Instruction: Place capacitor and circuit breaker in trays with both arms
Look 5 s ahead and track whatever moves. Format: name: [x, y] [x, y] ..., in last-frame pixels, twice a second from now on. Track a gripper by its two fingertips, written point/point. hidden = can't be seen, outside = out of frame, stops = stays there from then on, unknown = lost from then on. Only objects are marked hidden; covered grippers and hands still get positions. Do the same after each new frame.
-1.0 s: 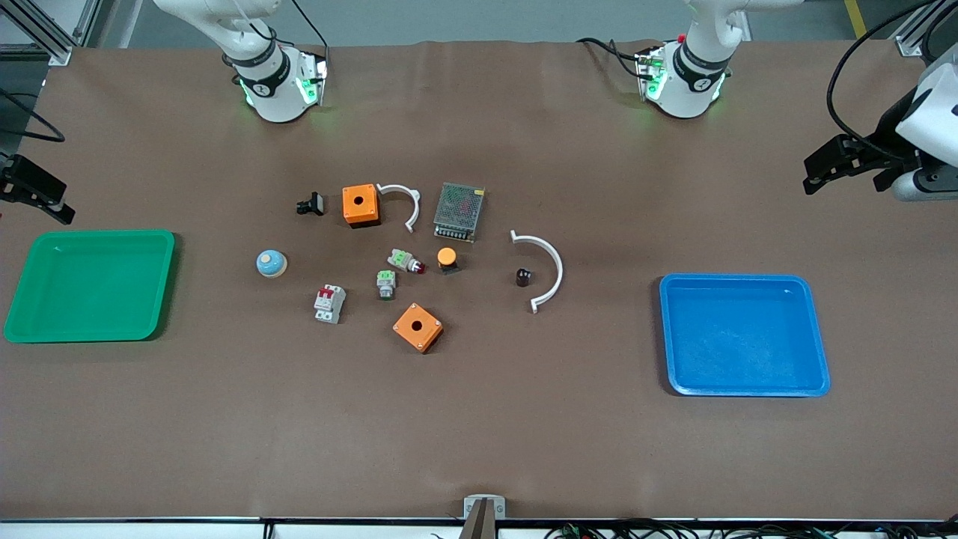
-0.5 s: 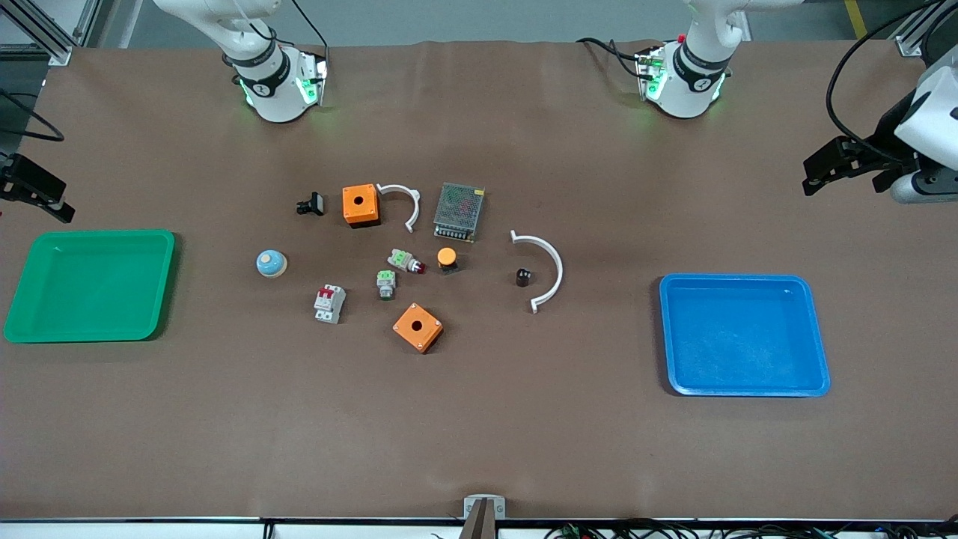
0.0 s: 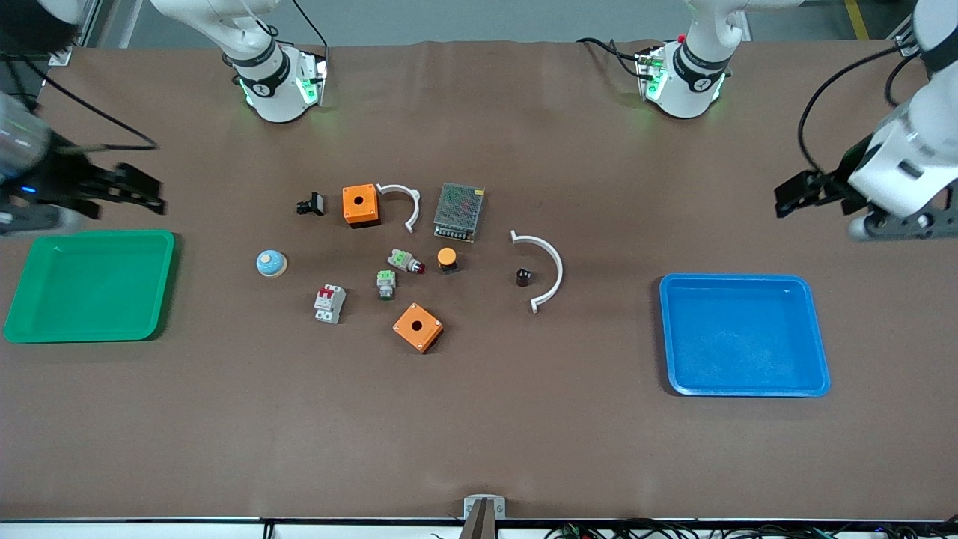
white and red circuit breaker: [329, 304] [329, 304] [329, 304] [329, 304] [329, 304] [329, 304] [316, 300] [223, 278] [94, 265] [56, 274] [84, 287]
small black capacitor: [524, 277] [524, 277] hidden hidden hidden hidden hidden [583, 297] [697, 321] [763, 330] [769, 337]
robot's left gripper: [781, 212]/[842, 209] [683, 267]/[734, 258] [599, 280]/[641, 260] [527, 285]/[559, 262] [517, 283]/[540, 267] [516, 280]/[530, 271] [516, 285]/[527, 277] [589, 299]/[603, 291] [702, 326]/[718, 320] [772, 331]/[788, 329] [769, 336]/[783, 334]
robot's right gripper: [99, 213]/[159, 209] [236, 265]/[283, 261] [269, 293]/[311, 291] [300, 302]/[340, 301] [305, 303]/[340, 303] [319, 302]/[337, 302] [318, 299]/[335, 299] [204, 270]/[225, 272] [65, 257]/[87, 257] [37, 275]/[57, 274] [70, 287]/[87, 285]

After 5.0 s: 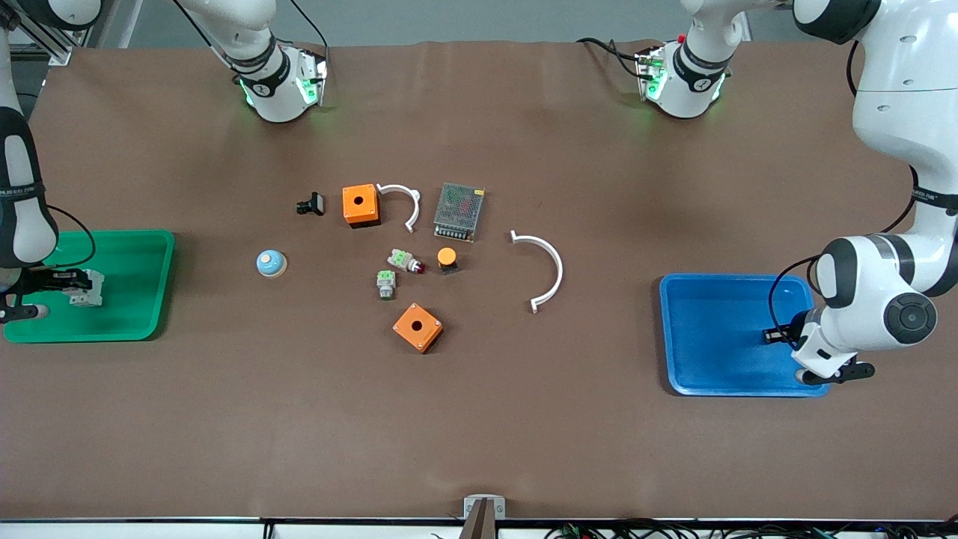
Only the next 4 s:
robot's left gripper: [769, 336]/[783, 334] [763, 346]/[795, 341] [806, 335]/[857, 328] [855, 264]/[921, 255] [835, 198]/[907, 191] [830, 185]/[897, 179] [825, 187]/[892, 182] [819, 188]/[885, 184] [798, 189]/[862, 189]
robot's right gripper: [70, 287]/[87, 285] [73, 287]/[90, 285] [69, 284]/[88, 283] [8, 288]/[55, 285] outside/[56, 230] [67, 222]/[120, 222] [80, 222]/[134, 224] [40, 221]/[99, 223] [31, 220]/[91, 223]

